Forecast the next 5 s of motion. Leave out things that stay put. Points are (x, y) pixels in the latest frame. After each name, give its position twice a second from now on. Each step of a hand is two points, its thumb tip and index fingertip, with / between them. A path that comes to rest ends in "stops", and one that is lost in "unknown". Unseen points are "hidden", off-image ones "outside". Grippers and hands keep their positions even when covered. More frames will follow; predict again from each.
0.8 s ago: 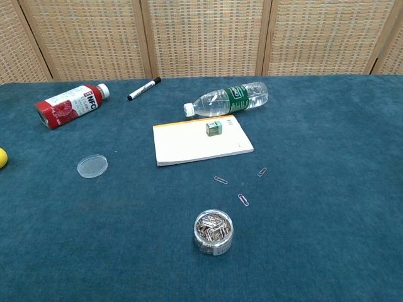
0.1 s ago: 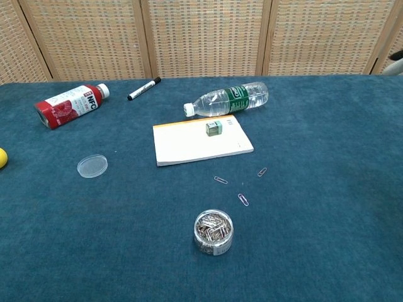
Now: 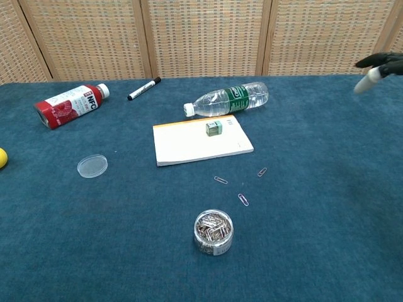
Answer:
small metal paper clip: (262, 172) (262, 172) (262, 172) (262, 172) (262, 172) (263, 173) (267, 173) (269, 170) (256, 166) (222, 182) (207, 215)
five-fingered robot hand: (402, 113)/(356, 92) (311, 141)/(290, 125) (282, 165)/(271, 157) (269, 170)/(260, 162) (266, 176)/(257, 168) (266, 178)/(259, 171) (267, 177)/(267, 172) (267, 173)/(271, 169) (254, 169)/(257, 165) (220, 185)/(224, 180) (206, 216)/(209, 211)

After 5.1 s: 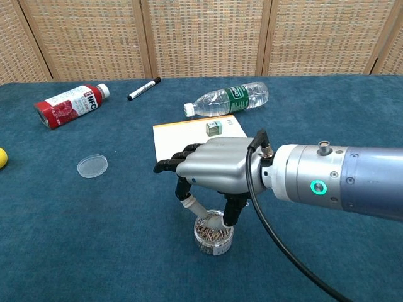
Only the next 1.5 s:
five-fingered robot hand: (205, 222)/(207, 217) (210, 224)/(189, 212) (244, 183)/(205, 150) (264, 159)/(214, 112)

